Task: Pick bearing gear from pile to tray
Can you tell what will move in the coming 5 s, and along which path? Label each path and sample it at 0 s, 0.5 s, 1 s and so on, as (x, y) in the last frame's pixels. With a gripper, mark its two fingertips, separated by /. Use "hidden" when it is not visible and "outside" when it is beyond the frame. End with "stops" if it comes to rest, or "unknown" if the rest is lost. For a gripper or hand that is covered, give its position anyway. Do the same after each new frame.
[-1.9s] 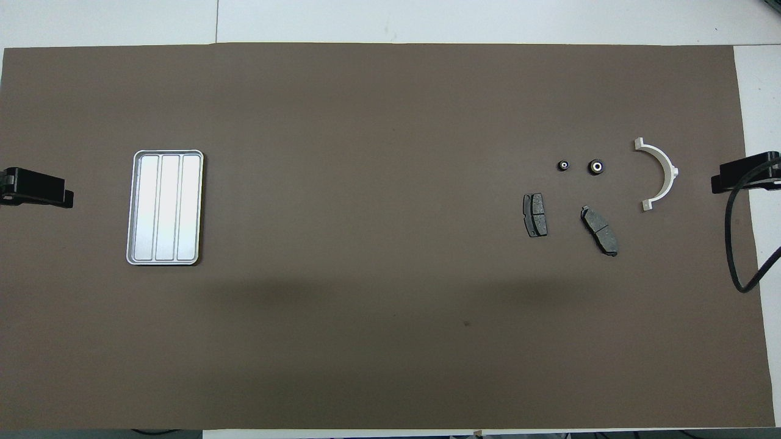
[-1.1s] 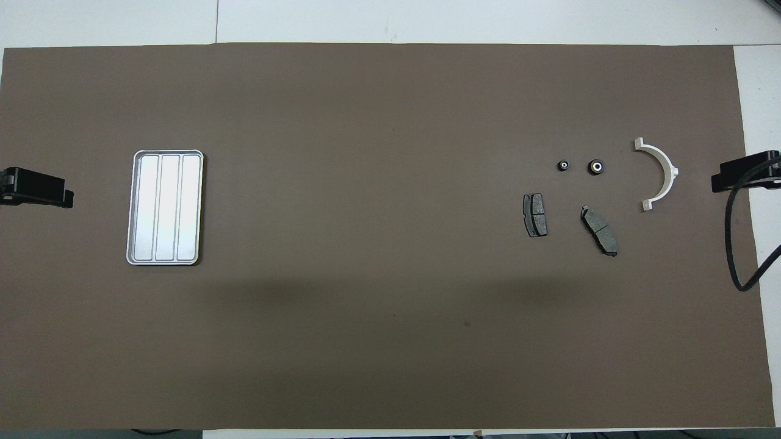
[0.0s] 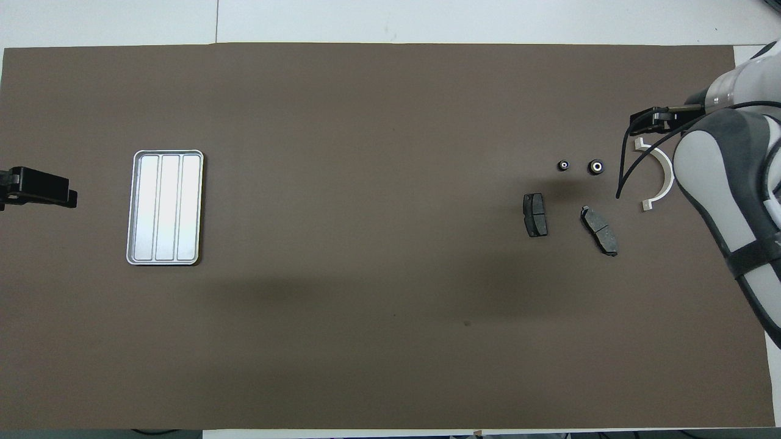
robot's left gripper: (68, 198)/outside (76, 198)/(8, 203) (117, 203)/(53, 215) (124, 214)/(61, 228) (127, 218)/(65, 232) (129, 219)/(67, 233) (128, 221)/(66, 234) (126, 221)/(64, 235) stops
robot's right gripper: (680, 130)/(632, 130) (648, 140)/(610, 140) (623, 139)/(586, 140) (615, 153)/(580, 153) (607, 165)/(580, 165) (602, 167)/(585, 168) (606, 165)/(590, 166) (585, 142)/(566, 142) (486, 165)/(468, 167) (427, 194)/(408, 195) (424, 196)/(407, 197)

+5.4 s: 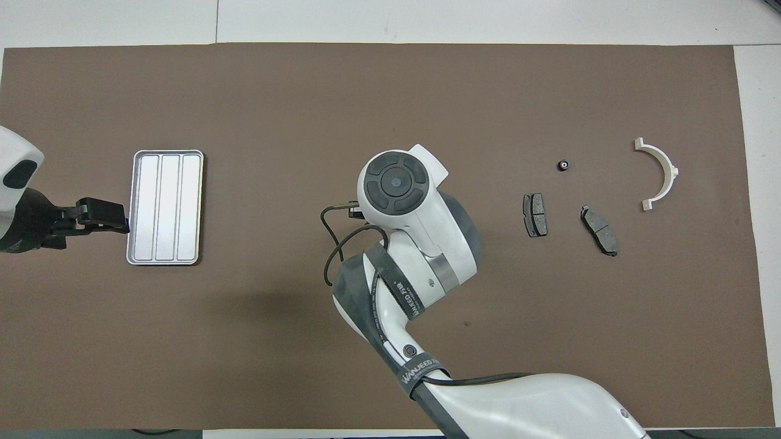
robot's left gripper: (121, 225)/(61, 240) (123, 227)/(62, 242) (123, 227)/(63, 243) (123, 227)/(63, 242) (151, 216)/(94, 236) (228, 201)/(183, 224) (310, 193)/(271, 216) (372, 189)/(343, 209) (379, 195)/(351, 212) (389, 214)/(359, 231) (383, 207)/(356, 222)
robot's right gripper: (398, 214)/(380, 215) (388, 219)/(372, 219) (386, 218)/(370, 218) (397, 219)/(363, 218) (440, 190)/(412, 188) (561, 153)/(530, 149) (593, 146)/(564, 143) (590, 164)/(561, 166) (599, 165)/(573, 168) (585, 156)/(562, 159) (578, 149)/(556, 153)

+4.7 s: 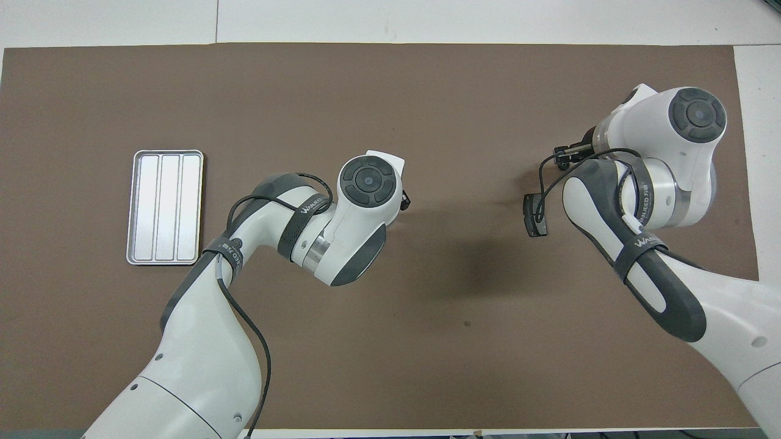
larger black bearing gear: hidden hidden hidden hidden hidden (269, 189) (214, 187) (120, 194) (130, 201) (160, 208) (164, 209)
robot's left gripper: (384, 207)/(356, 223) (382, 208)/(360, 221) (381, 209)/(363, 219) (377, 212)/(363, 220) (348, 193)/(334, 202) (281, 180)/(264, 191) (181, 177)/(161, 185) (113, 188)/(94, 194) (140, 195)/(123, 201) (166, 200)/(151, 205) (167, 201)/(152, 205)
robot's right gripper: (581, 150)/(559, 154) (577, 152)/(554, 156) (572, 161)/(550, 165) (565, 164)/(555, 166) (565, 163)/(555, 165) (547, 148)/(536, 150) (478, 167)/(465, 168) (423, 199)/(411, 200) (390, 215)/(379, 216) stops

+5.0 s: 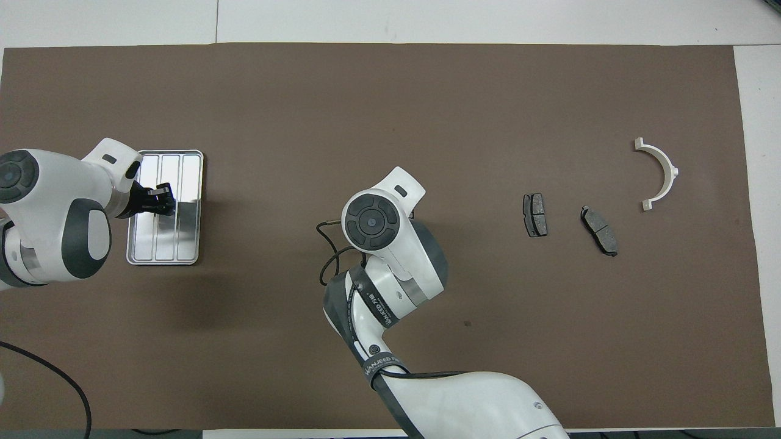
robot's left gripper: (167, 201)/(152, 206) (172, 200)/(147, 208) (176, 189)/(133, 202) (262, 192)/(228, 209) (331, 212)/(310, 224) (379, 212)/(355, 225) (389, 210)/(367, 222) (387, 211)/(368, 221) (382, 213)/(373, 219) (360, 211)/(350, 216) (266, 195)/(255, 200)
robot's right gripper: (387, 214)/(376, 215) (396, 215)/(368, 217) (414, 208)/(372, 208) (462, 169)/(411, 167) (566, 126)/(509, 123) (701, 114)/(639, 116) (761, 166)/(696, 165) outside/(734, 177) outside/(723, 192) outside/(722, 196) outside/(726, 199)

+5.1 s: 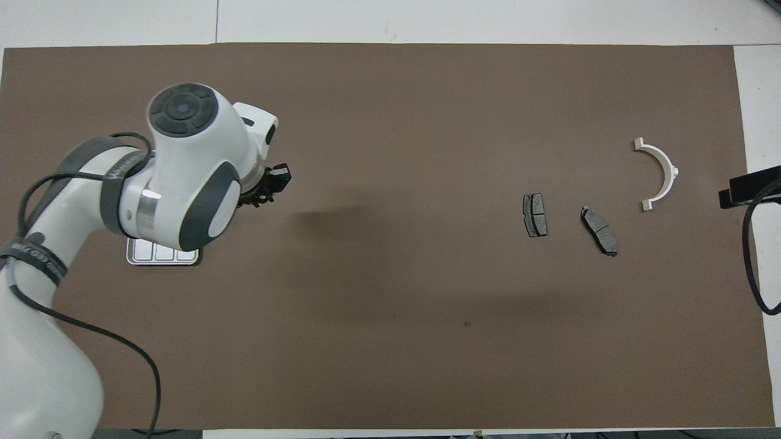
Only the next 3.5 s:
robot's left gripper: (244, 194)/(233, 198) (182, 174)/(171, 178) (175, 180)/(165, 183) (182, 183)/(171, 186) (189, 182)/(162, 189) (165, 171)/(118, 185) (106, 220)/(44, 237) (72, 212)/(5, 224)

